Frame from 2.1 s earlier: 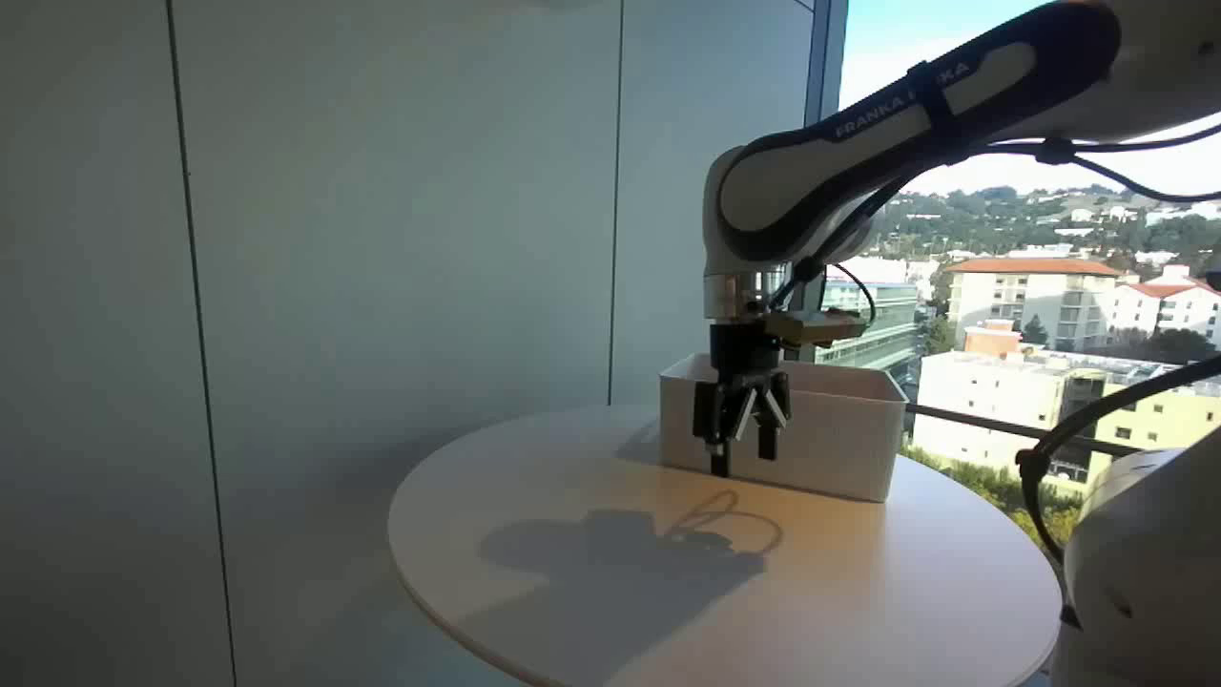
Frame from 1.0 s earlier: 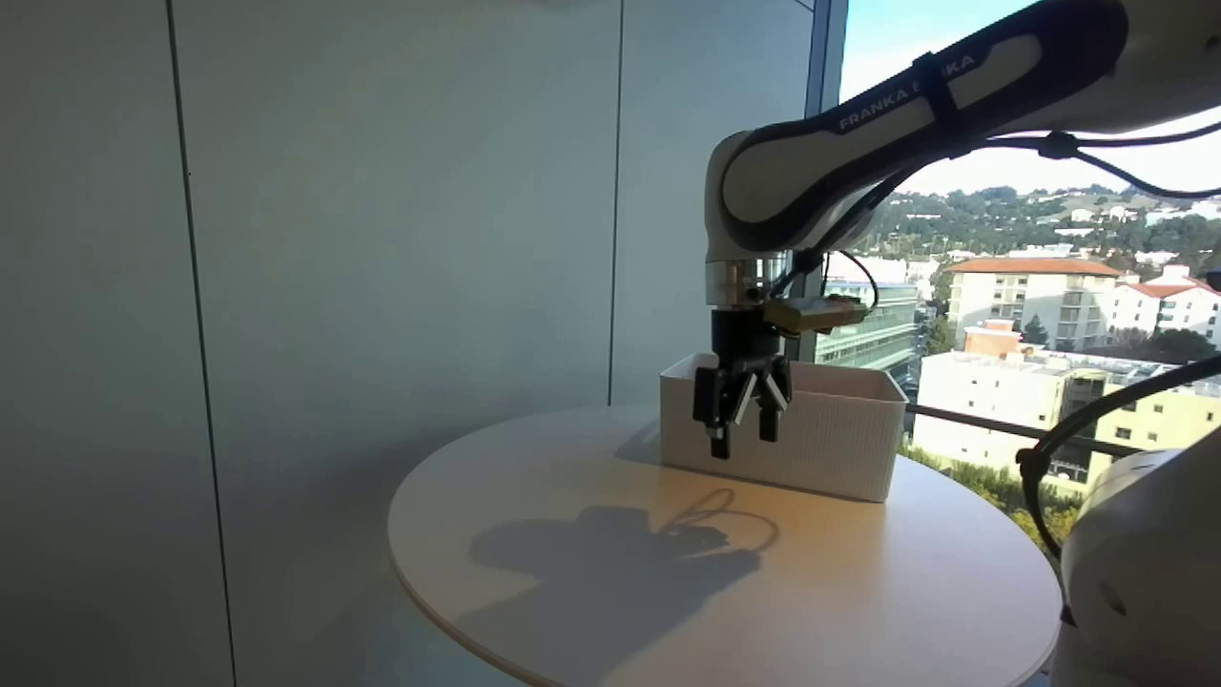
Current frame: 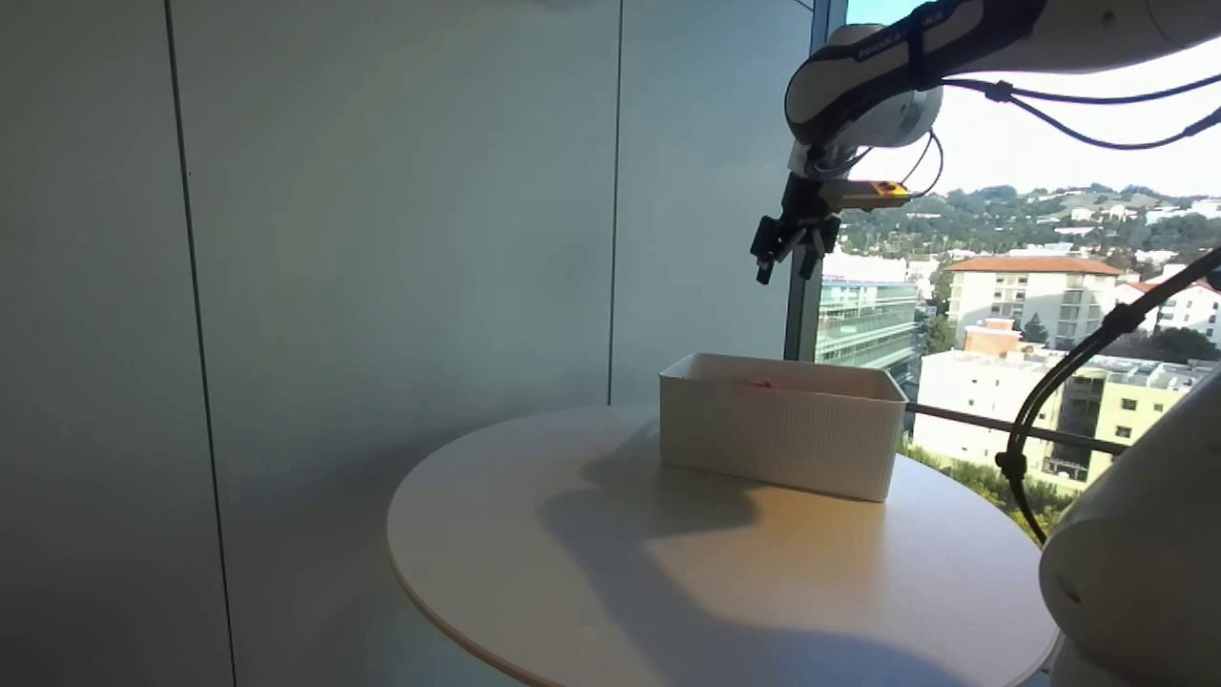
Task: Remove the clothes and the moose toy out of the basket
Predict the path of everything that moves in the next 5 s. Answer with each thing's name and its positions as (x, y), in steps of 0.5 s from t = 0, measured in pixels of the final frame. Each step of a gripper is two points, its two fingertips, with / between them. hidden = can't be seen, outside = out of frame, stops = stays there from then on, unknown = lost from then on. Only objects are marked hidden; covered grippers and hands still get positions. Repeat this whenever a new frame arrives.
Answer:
gripper: (801, 278)/(762, 284) (757, 343)/(722, 344) (773, 381)/(735, 387) (765, 409)/(726, 414) (736, 419)/(706, 416) (710, 407)/(705, 406) (743, 345)/(738, 345) (762, 353)/(733, 354) (777, 393)/(733, 398) (766, 408)/(723, 412) (746, 423)/(721, 423)

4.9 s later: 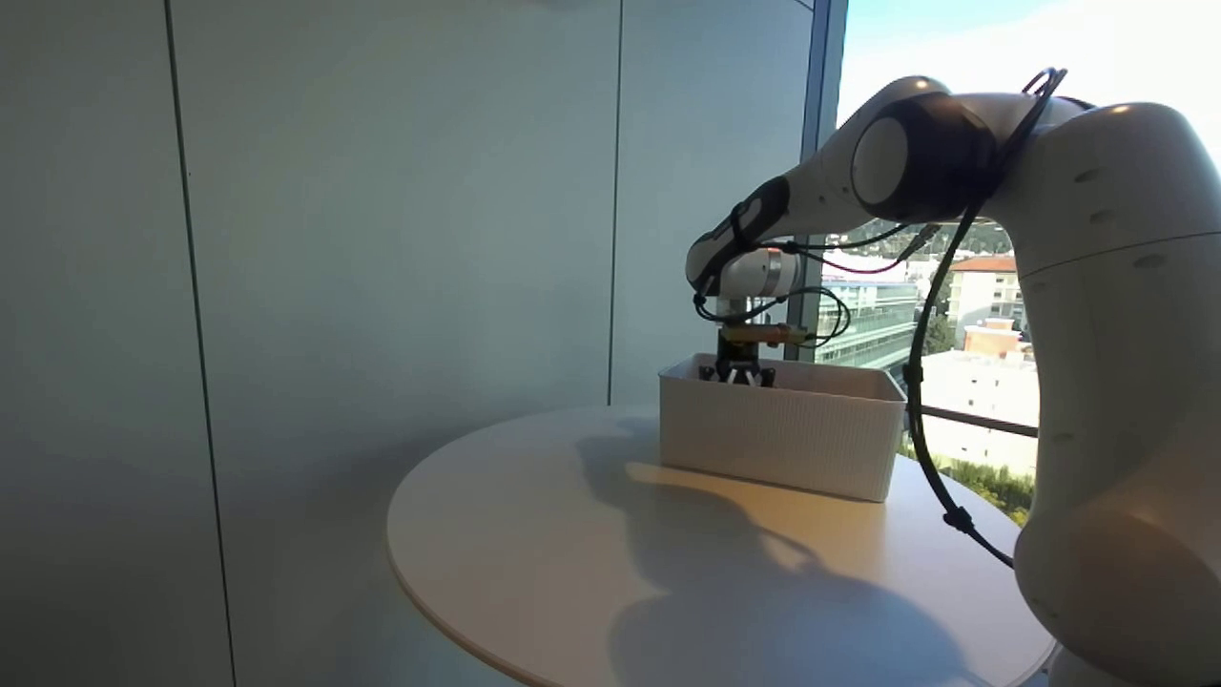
peach cloth: hidden hidden (714, 378) (710, 310) (655, 280) (621, 333) (595, 415) (570, 496) stops
magenta cloth: hidden hidden (748, 376) (739, 299) (648, 282) (603, 323) (576, 383) (549, 442) stops
gripper: (750, 421)/(719, 422) (728, 416)/(721, 416) (729, 335)/(722, 335) (726, 237)/(719, 238) (679, 168)/(673, 168) (601, 276)/(596, 275) (607, 384)/(591, 379) (708, 283)/(673, 278) (773, 291)/(735, 292) (753, 353)/(715, 357) (745, 406)/(704, 406)

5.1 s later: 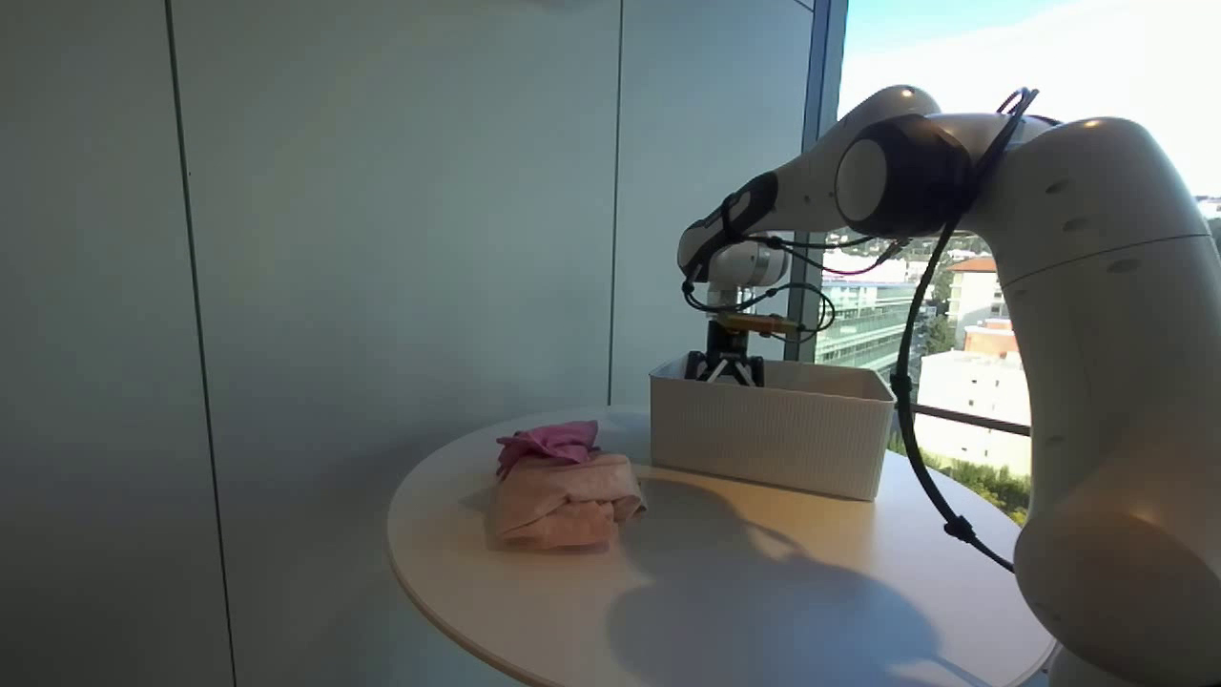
brown moose toy: hidden hidden hidden (704, 377) (702, 301) (643, 266) (619, 292) (624, 370) (628, 449) (630, 469) (630, 469)
gripper: (743, 410)/(702, 409) (736, 438)/(693, 434) (724, 441)/(702, 438) (708, 384)/(702, 384) (716, 299)/(709, 299) (667, 238)/(661, 237) (598, 310)/(593, 307) (607, 390)/(594, 381) (664, 318)/(633, 301) (740, 284)/(703, 279) (779, 301)/(738, 301)

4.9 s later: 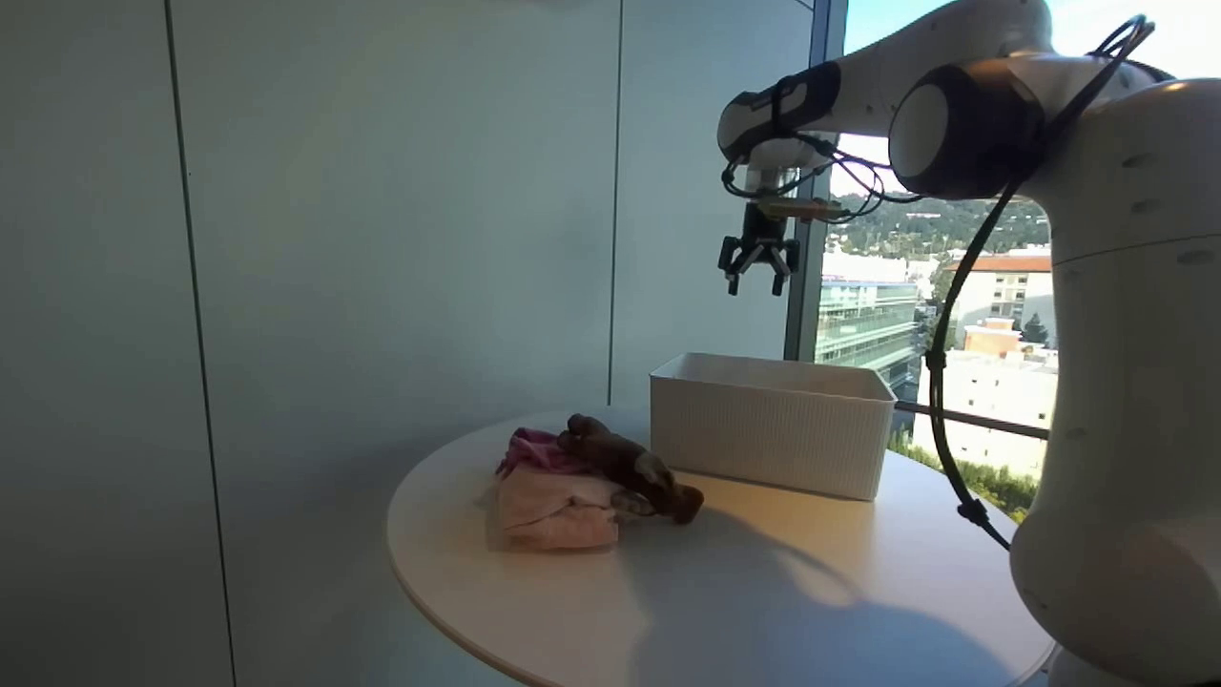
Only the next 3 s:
white basket: (771, 426) (771, 426) (771, 426) (765, 425) (756, 423) (746, 421) (736, 420)
gripper: (776, 295)/(735, 295) (790, 334)/(747, 336) (771, 357)/(728, 359) (728, 399)/(685, 398) (721, 422)/(680, 421) (681, 388)/(660, 386) (701, 285)/(699, 285)

